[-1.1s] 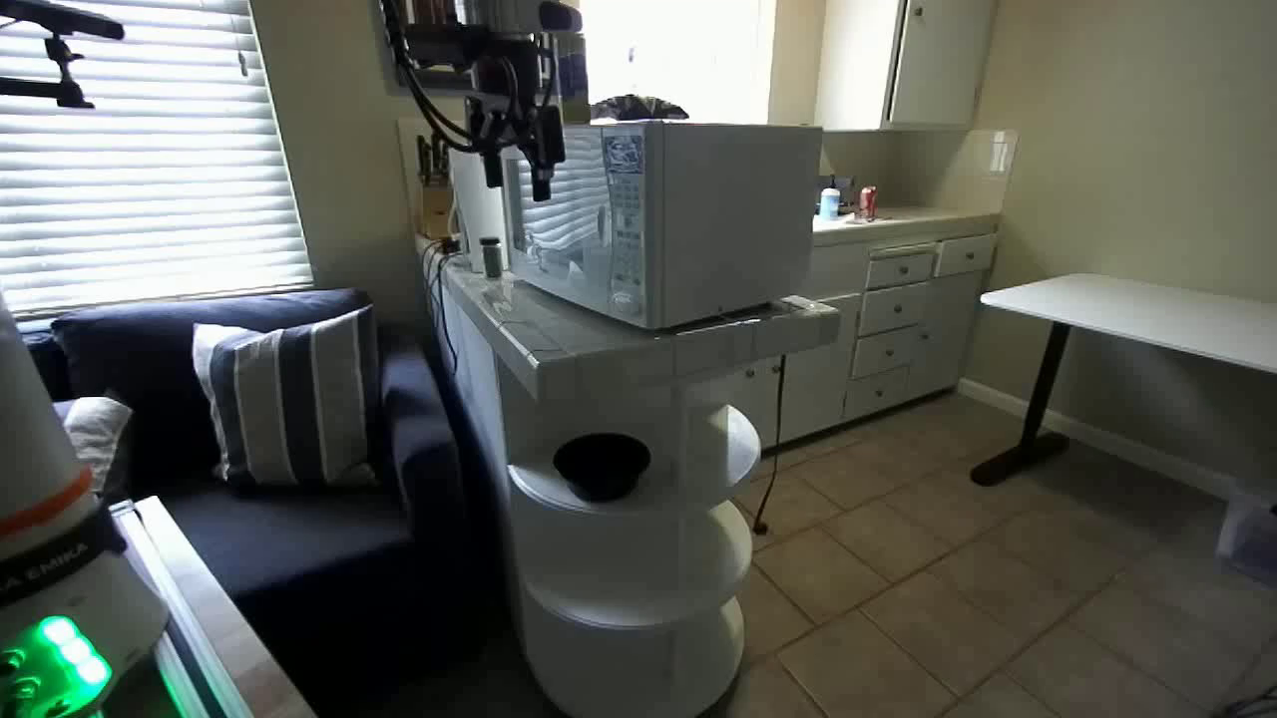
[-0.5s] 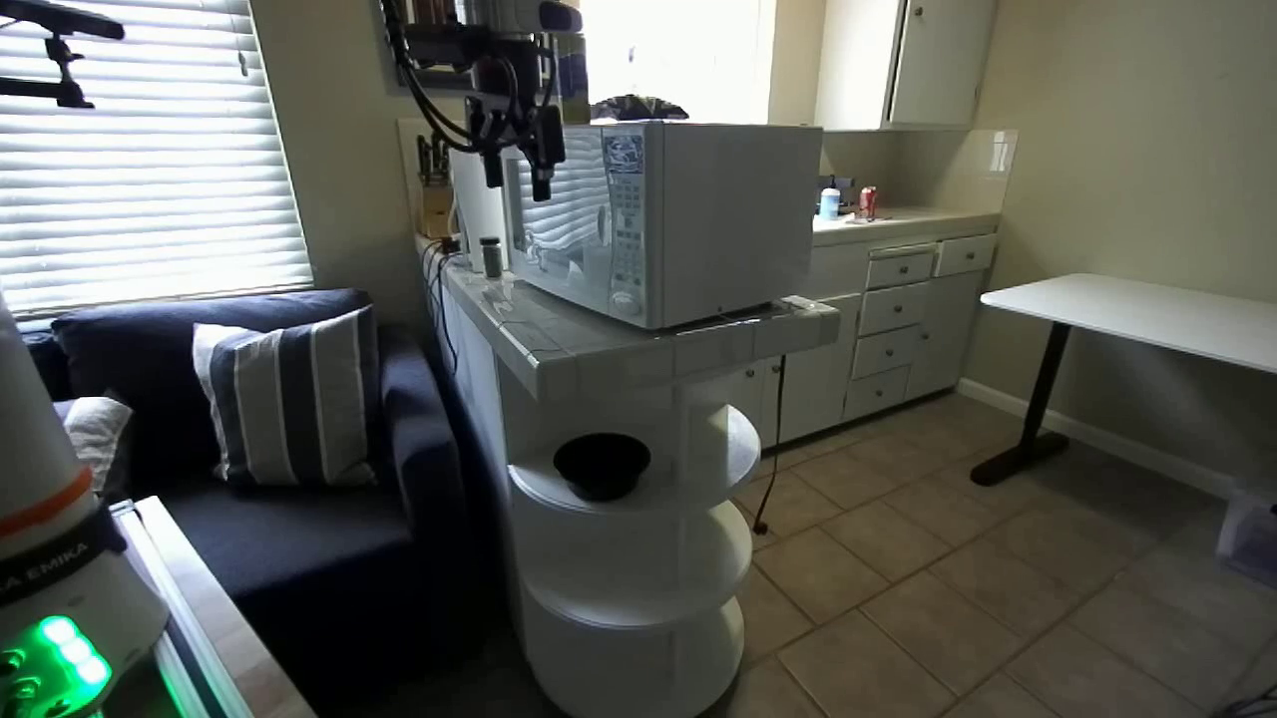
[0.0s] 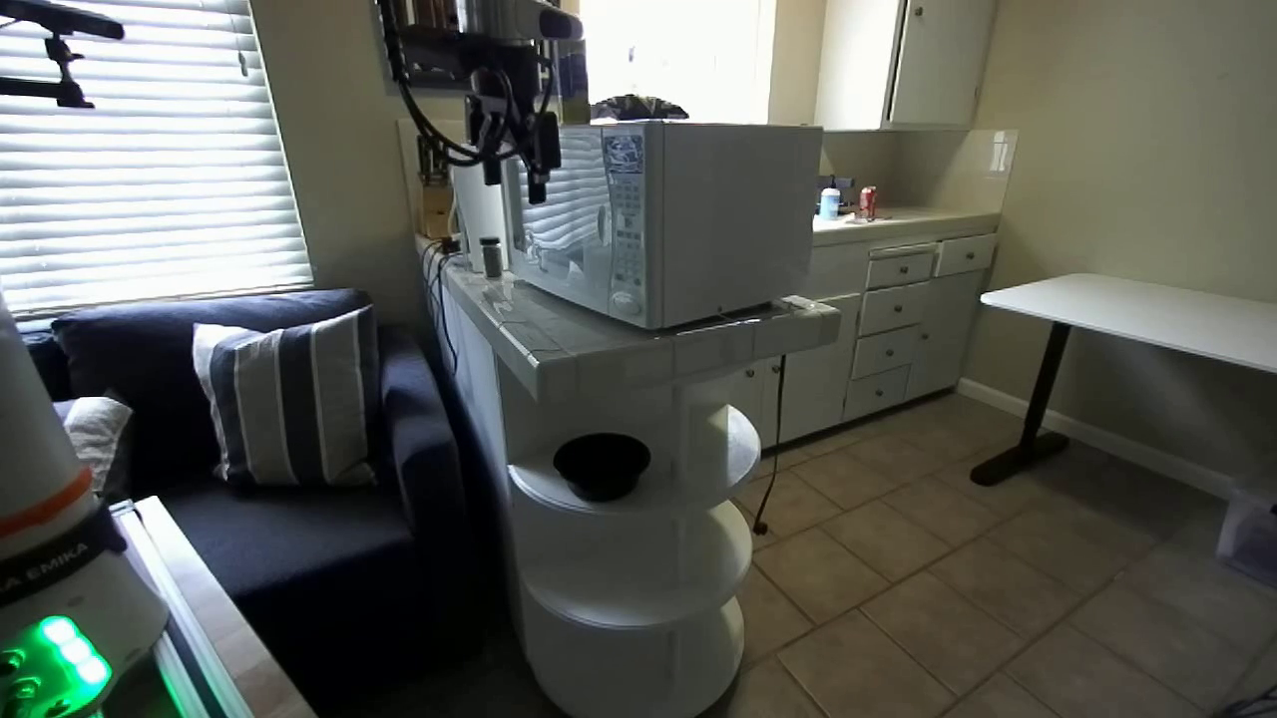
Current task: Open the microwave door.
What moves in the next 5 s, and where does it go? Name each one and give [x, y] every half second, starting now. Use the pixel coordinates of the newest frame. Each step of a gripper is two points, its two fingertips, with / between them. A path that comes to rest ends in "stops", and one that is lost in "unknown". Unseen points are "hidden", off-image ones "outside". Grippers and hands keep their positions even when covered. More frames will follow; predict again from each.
gripper: [538, 203]/[496, 187] [544, 275]/[506, 237] [562, 316]/[543, 288] [567, 301]/[563, 295] [569, 298]/[568, 297] [580, 301]/[580, 300] [601, 306]/[601, 305] [612, 304]/[612, 303] stops

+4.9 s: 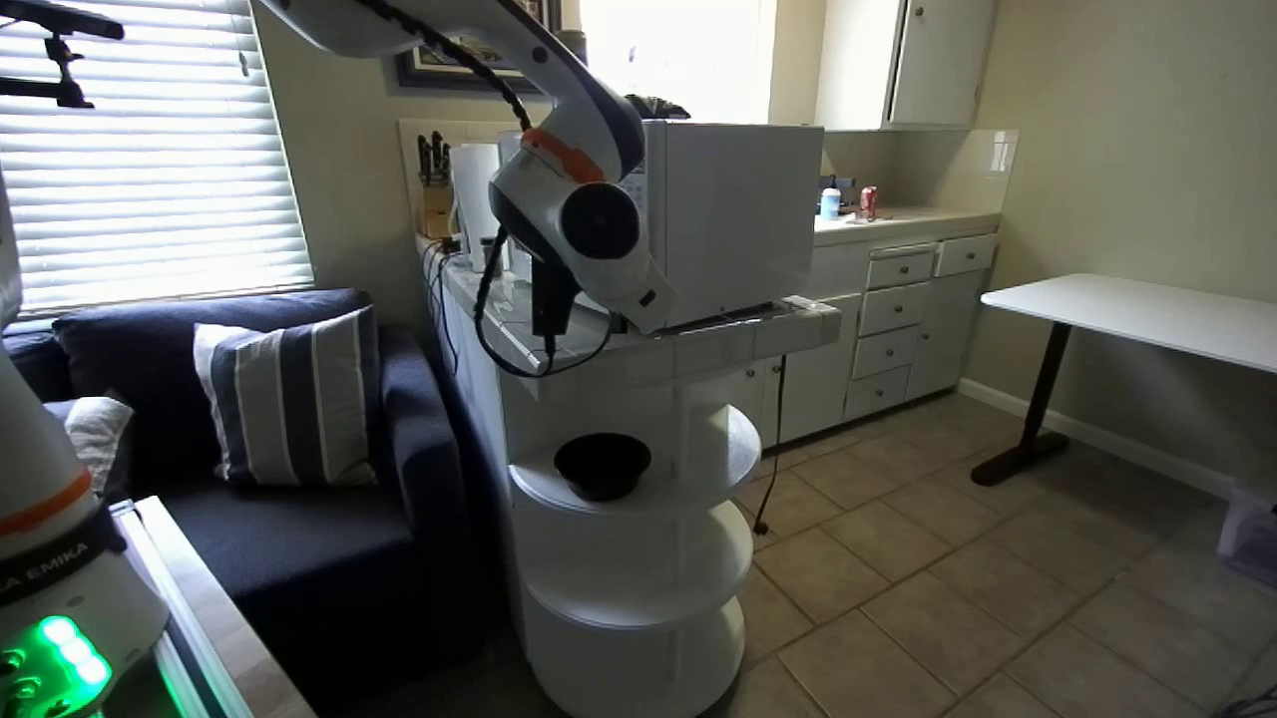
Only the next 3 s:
white microwave door: [557, 211] [543, 214] [461, 217] [416, 216] [391, 211] stops
gripper: [618, 305]/[618, 304] [627, 306]/[627, 306] [626, 314]/[626, 314] [612, 331]/[608, 322] [583, 331]/[553, 295] [567, 271]/[515, 230] [545, 230]/[486, 189]

